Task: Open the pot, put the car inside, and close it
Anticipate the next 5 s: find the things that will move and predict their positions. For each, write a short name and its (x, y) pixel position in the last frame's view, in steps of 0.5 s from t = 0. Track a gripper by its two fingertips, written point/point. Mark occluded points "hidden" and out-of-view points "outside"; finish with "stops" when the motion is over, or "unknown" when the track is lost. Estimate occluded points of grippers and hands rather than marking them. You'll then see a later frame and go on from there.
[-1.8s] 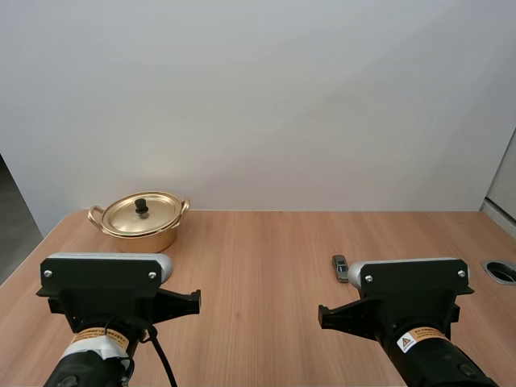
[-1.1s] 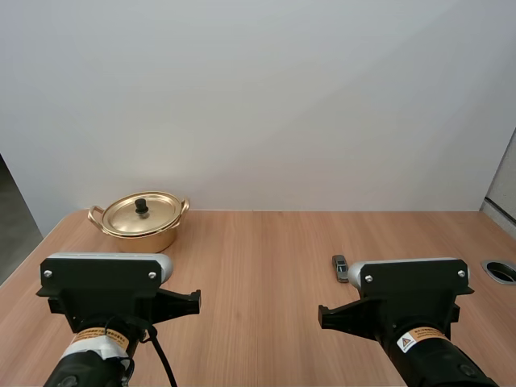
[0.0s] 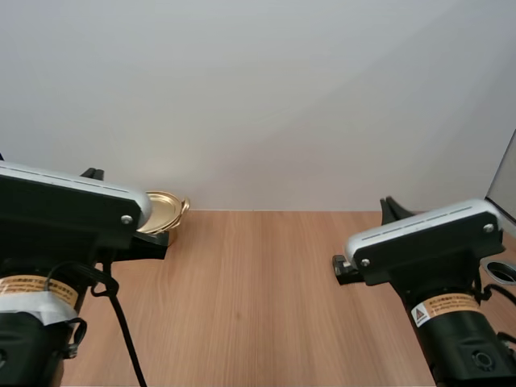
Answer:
gold pot lid with black knob: (142, 214) (142, 214) (142, 214) (142, 214) (142, 214) (142, 214) (142, 213) (141, 212) (141, 211) (139, 148) (124, 39)
robot's left gripper: (93, 178)/(93, 178) (44, 113)/(44, 113) (44, 75)/(44, 75) (83, 156)/(113, 163) (110, 173)/(144, 179) (120, 186)/(150, 191) (123, 198)/(151, 203) (127, 200)/(151, 204) (132, 199)/(145, 202) (124, 140)/(138, 142) (104, 15)/(126, 18)
robot's right gripper: (390, 203)/(390, 203) (416, 141)/(416, 141) (394, 197)/(394, 197) (394, 197)/(394, 197) (395, 198)/(395, 198) (401, 199)/(401, 199) (406, 199)/(406, 199) (406, 199)/(406, 199) (406, 199)/(406, 199) (399, 210)/(399, 210) (382, 198)/(385, 197)

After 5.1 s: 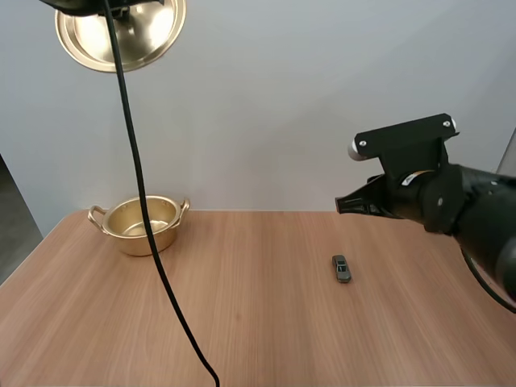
gold pot lid with black knob: (121, 16) (111, 5) (108, 0) (107, 0) (103, 0) (92, 0) (60, 0) (43, 0) (39, 0) (47, 0) (60, 28)
small gray toy car: (341, 268) (341, 268) (341, 268) (341, 268) (341, 268) (297, 219) (215, 185) (147, 210) (146, 221) (149, 224) (151, 227)
robot's right gripper: (373, 190)/(388, 187) (346, 216)/(379, 211) (336, 251)/(365, 245) (324, 258)/(350, 251) (329, 266)/(347, 260) (311, 218)/(325, 214) (200, 170)/(214, 164) (128, 202)/(141, 193) (131, 212)/(143, 202) (135, 214)/(147, 202) (169, 174)/(169, 174)

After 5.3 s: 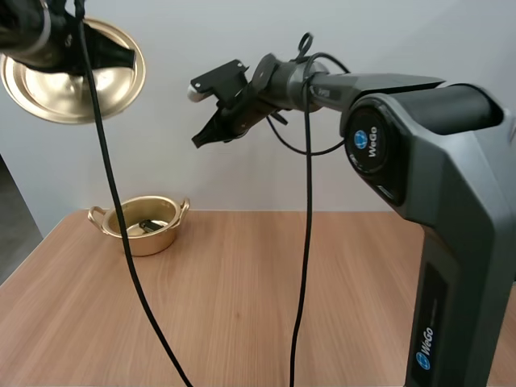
gold pot lid with black knob: (73, 70) (110, 153) (129, 173) (141, 191) (145, 203) (145, 209) (144, 212) stops
robot's left gripper: (41, 33)/(68, 40) (97, 139)/(115, 141) (120, 177)/(134, 178) (131, 181)/(145, 182) (138, 190)/(150, 192) (134, 201)/(146, 203) (134, 203)/(146, 206) (105, 142)/(141, 144) (118, 126)/(148, 121) (123, 198)/(156, 196) (130, 213)/(166, 216)
robot's right gripper: (205, 141)/(205, 141) (284, 82)/(284, 82) (298, 41)/(298, 41) (332, 35)/(332, 35) (333, 33)/(333, 33) (333, 33)/(333, 33) (333, 33)/(333, 33) (332, 39)/(332, 39) (325, 78)/(325, 78) (336, 117)/(336, 117) (376, 194)/(376, 194)

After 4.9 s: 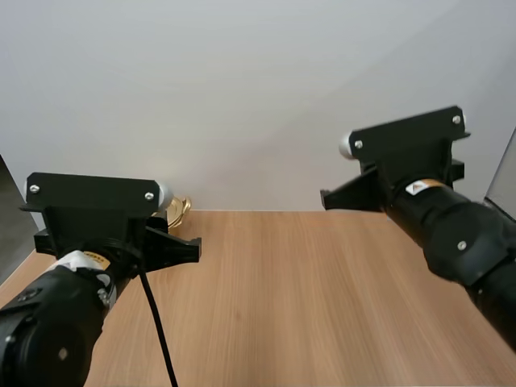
robot's left gripper: (127, 214)/(163, 216) (124, 240)/(159, 241) (125, 274)/(158, 274) (115, 274)/(149, 272) (127, 277)/(159, 272) (129, 277)/(160, 272) (145, 267)/(145, 267) stops
robot's right gripper: (368, 169)/(368, 169) (376, 226)/(376, 226) (389, 232)/(389, 232) (379, 227)/(379, 227) (383, 223)/(383, 223) (383, 223)/(383, 223) (377, 229)/(377, 229) (364, 265)/(364, 265) (369, 266)/(369, 266) (368, 282)/(368, 282) (375, 283)/(375, 283)

